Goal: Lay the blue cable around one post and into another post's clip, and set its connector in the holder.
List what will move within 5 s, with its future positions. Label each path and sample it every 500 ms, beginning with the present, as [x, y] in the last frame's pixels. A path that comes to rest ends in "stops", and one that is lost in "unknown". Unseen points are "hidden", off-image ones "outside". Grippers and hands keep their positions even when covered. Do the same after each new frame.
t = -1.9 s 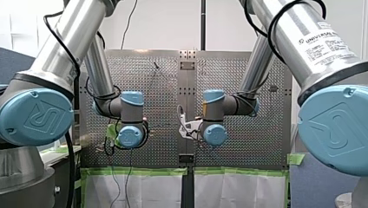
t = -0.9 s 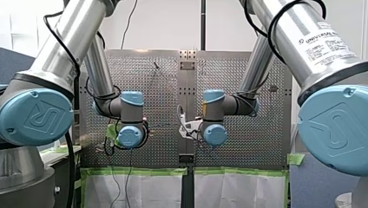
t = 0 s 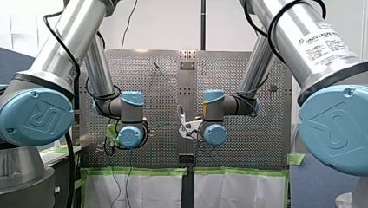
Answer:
robot's right gripper: [199, 123] [199, 123] [199, 123] [199, 123] [199, 123] [199, 123] [199, 123] [199, 123] [199, 123] [201, 134] [201, 135]

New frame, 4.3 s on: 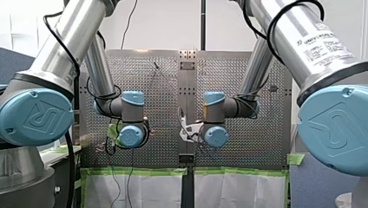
blue cable: [139, 144] [138, 147] [138, 150] [137, 154] [137, 148] [137, 137] [137, 126] [139, 115] [142, 109] [144, 107] [144, 107]
robot's left gripper: [145, 126] [146, 126] [145, 136] [144, 142] [142, 138] [143, 119] [141, 99] [142, 75] [140, 51] [138, 41] [136, 45]
robot's right gripper: [200, 127] [201, 135] [201, 135] [201, 135] [204, 125] [203, 100] [204, 76] [202, 54] [198, 52] [197, 54] [196, 54]

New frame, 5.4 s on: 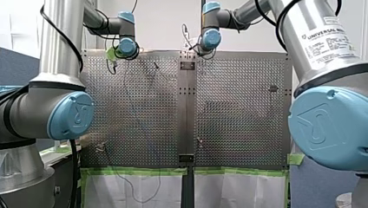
blue cable: [145, 107] [145, 113] [147, 115] [153, 118] [159, 118] [162, 119] [164, 120] stops
robot's left gripper: [133, 53] [140, 66] [141, 75] [143, 76] stops
robot's right gripper: [200, 51] [205, 50] [213, 64] [224, 84] [239, 108] [241, 132] [242, 159] [251, 186] [258, 206] outside outside

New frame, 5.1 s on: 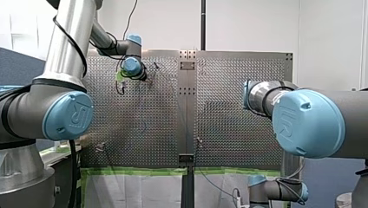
robot's right gripper: outside [257, 191] [254, 180] [252, 165] [249, 150] [248, 131] stops

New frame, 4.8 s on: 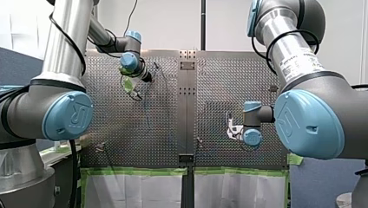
robot's left gripper: [149, 79] [148, 75] [148, 71] [147, 71] [147, 66] [137, 64] [136, 73] [137, 78] [142, 70] [148, 69] [149, 67]

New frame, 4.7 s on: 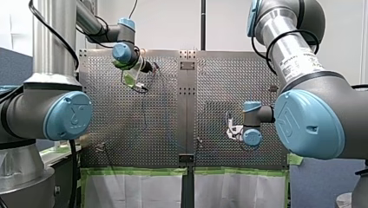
robot's left gripper: [149, 69] [150, 64] [149, 60] [143, 32] [149, 34] [149, 35] [148, 36] [149, 36] [149, 36] [147, 43] [146, 42]

